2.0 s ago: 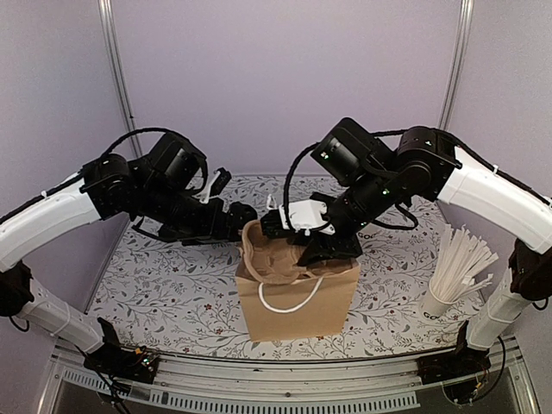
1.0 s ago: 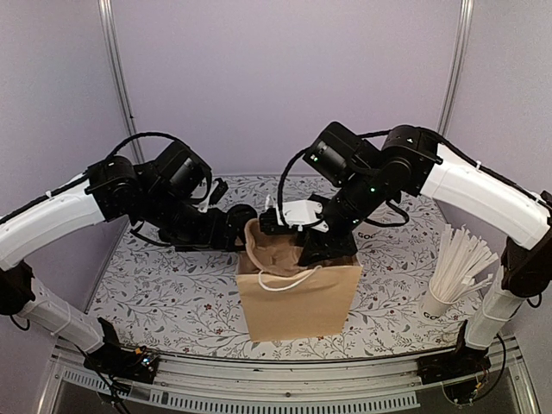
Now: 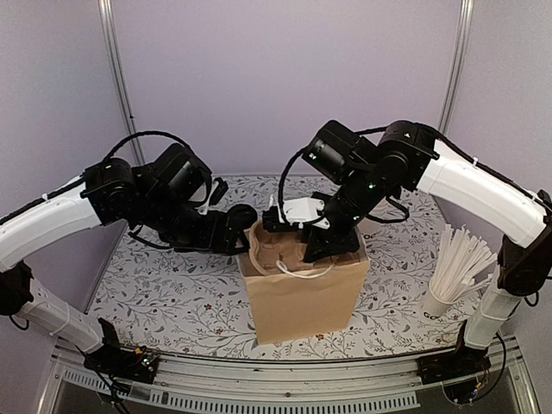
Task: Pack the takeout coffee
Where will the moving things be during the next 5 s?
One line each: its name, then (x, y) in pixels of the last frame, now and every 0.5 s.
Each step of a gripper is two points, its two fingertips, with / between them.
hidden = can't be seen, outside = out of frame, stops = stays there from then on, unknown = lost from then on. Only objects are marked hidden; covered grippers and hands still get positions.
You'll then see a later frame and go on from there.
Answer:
brown paper bag: (304, 287) (311, 287) (317, 289) (316, 289) (315, 289) (314, 288) (318, 289) (326, 292) (325, 286) (320, 287) (307, 280)
brown pulp cup carrier: (302, 253) (309, 266) (312, 278) hidden hidden hidden hidden hidden hidden hidden hidden
robot's left gripper: (211, 248)/(248, 249) (203, 229)/(241, 230) (192, 217)/(229, 218) (185, 221)/(220, 223) (180, 227)/(215, 228) (182, 229)/(217, 230) (227, 210)/(250, 220) (267, 225)/(284, 244) (293, 238)/(299, 246) (301, 235)/(302, 235) (268, 224)/(270, 227)
robot's right gripper: (307, 258)/(305, 246) (315, 275)/(313, 264) (317, 288)/(315, 277) (320, 302)/(317, 291) (313, 309)/(310, 298) (315, 311)/(308, 287) (306, 287)/(296, 254) (313, 280)/(301, 243) (321, 275)/(303, 236) (321, 283)/(294, 243) (311, 256)/(282, 210)

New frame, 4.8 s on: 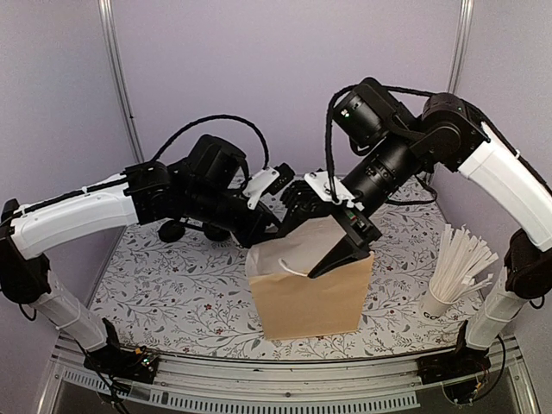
brown paper bag: (310, 281) (299, 277) (293, 274) (285, 235) (267, 209) (262, 231) (258, 252) (255, 269) (255, 269) (258, 271) (263, 276)
robot's left gripper: (285, 233)/(285, 233) (247, 209)/(268, 225) (277, 216)/(278, 218) (270, 174)/(271, 174) (244, 140)/(245, 140) (237, 159)/(237, 160) (228, 170)/(251, 185) (209, 175)/(229, 197) (225, 197)/(236, 218) (244, 214)/(249, 224) (233, 212)/(233, 213)
robot's right gripper: (311, 277)/(281, 236) (321, 276)/(293, 223) (314, 281)/(304, 262) (282, 196)/(282, 196) (264, 177)/(264, 177) (262, 187)/(262, 187) (268, 231)/(258, 187) (316, 220)/(303, 168) (355, 212)/(351, 173) (360, 212)/(357, 171) (359, 214)/(356, 174)

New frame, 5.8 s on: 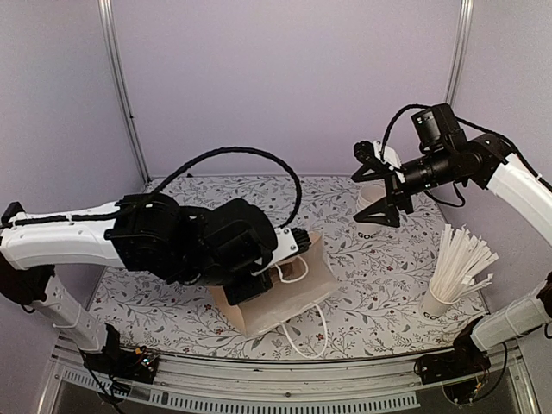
brown paper bag: (272, 283) (268, 273) (240, 262) (202, 258) (191, 261) stops
brown pulp cup carrier: (261, 279) (257, 278) (234, 274) (210, 270) hidden hidden hidden hidden hidden hidden hidden
robot's left gripper: (266, 270)/(267, 271) (268, 279)/(268, 280) (215, 223)/(215, 223) (168, 229)/(169, 229) (142, 221)/(166, 226) (168, 141)/(194, 143) (218, 166)/(249, 172) (230, 192)/(258, 199) (228, 202)/(255, 211) (231, 208)/(255, 217) (236, 211)/(256, 218)
robot's right gripper: (356, 218)/(354, 180) (356, 219)/(355, 181) (355, 219)/(354, 181) (341, 210)/(340, 176) (319, 211)/(320, 179) (329, 215)/(331, 179) (336, 222)/(338, 185) (337, 228)/(339, 191) stops

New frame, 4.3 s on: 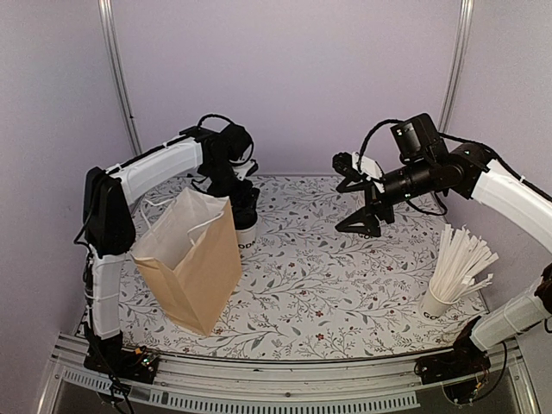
white coffee cup with black lid: (243, 226) (245, 227) (256, 227) (281, 249) (307, 272) (315, 282) stops
robot's left gripper: (229, 205)/(254, 213) (234, 211)/(254, 218) (247, 207)/(267, 216) (287, 213)/(307, 228) (308, 248)/(326, 266) (308, 258)/(327, 278) (307, 258)/(328, 280) (283, 171)/(312, 195) (181, 174)/(220, 191) (139, 188)/(176, 196) (143, 197)/(180, 206)
robot's right gripper: (338, 228)/(339, 191) (338, 230)/(339, 193) (341, 227)/(343, 189) (365, 201)/(374, 166) (374, 199)/(387, 167) (374, 199)/(386, 167) (373, 200)/(385, 168) (371, 205)/(377, 171) (333, 250)/(328, 213) (320, 280)/(313, 245) (317, 286)/(311, 253)

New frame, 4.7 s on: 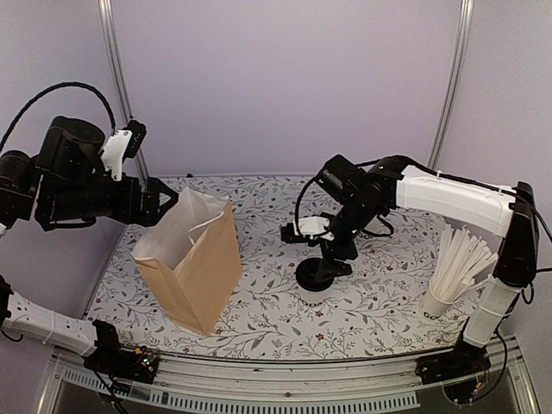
brown paper bag: (191, 261) (191, 261) (191, 261) (191, 261) (191, 261) (193, 260) (194, 258) (203, 251) (226, 252) (246, 259) (260, 272)
brown pulp cup carrier: hidden hidden hidden hidden hidden hidden hidden (207, 268) (219, 260) (233, 265) (244, 276)
white coffee cup with black lid: (315, 283) (315, 283) (315, 283) (316, 282) (322, 280) (321, 260) (317, 235) (306, 189) (301, 150) (296, 200) (282, 245)
robot's left gripper: (141, 190)/(178, 198) (144, 196)/(181, 205) (143, 197)/(180, 205) (138, 210)/(175, 216) (140, 206)/(172, 207) (160, 206)/(174, 206) (178, 203)/(179, 203) (199, 197)/(199, 197) (248, 207)/(248, 207) (260, 218)/(260, 218) (278, 231)/(278, 231)
robot's right gripper: (318, 280)/(311, 246) (317, 286)/(311, 255) (316, 287)/(311, 259) (320, 284)/(317, 259) (326, 281)/(323, 256) (329, 276)/(326, 250) (324, 248)/(323, 221) (313, 198)/(314, 167) (313, 162)/(314, 121) (327, 219)/(314, 168) (299, 271)/(280, 228)

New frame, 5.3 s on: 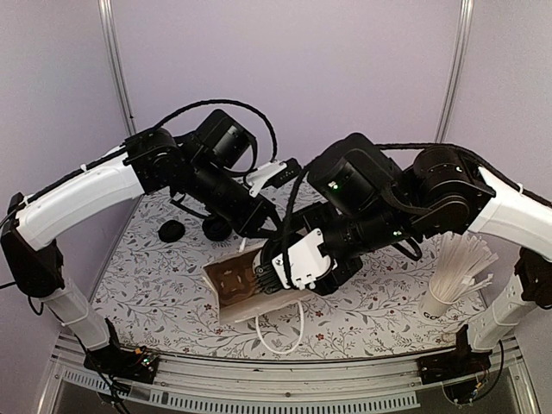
brown paper bag: (269, 278) (277, 288) (284, 299) (289, 307) (289, 311) (289, 312) (289, 310) (289, 308) (290, 305) stops
brown pulp cup carrier: (252, 277) (264, 296) (270, 304) (272, 304) (275, 304) (277, 304) (275, 304) (275, 305) (275, 307) (276, 310) (280, 320)
robot's left gripper: (285, 237)/(285, 237) (292, 236)/(292, 236) (289, 230)/(302, 237) (241, 168)/(257, 175) (254, 242)/(270, 246) (268, 256)/(280, 259) (273, 258)/(283, 261) (278, 263)/(285, 266) (282, 263)/(287, 267) (288, 270)/(292, 274) (297, 282)/(299, 286)
robot's right gripper: (297, 279)/(278, 240) (302, 294)/(281, 259) (311, 310)/(290, 279) (311, 311)/(292, 281) (313, 311)/(294, 282) (309, 305)/(291, 277) (303, 304)/(285, 276) (302, 305)/(286, 277) (301, 303)/(286, 275) (302, 306)/(286, 278) (308, 318)/(291, 290)

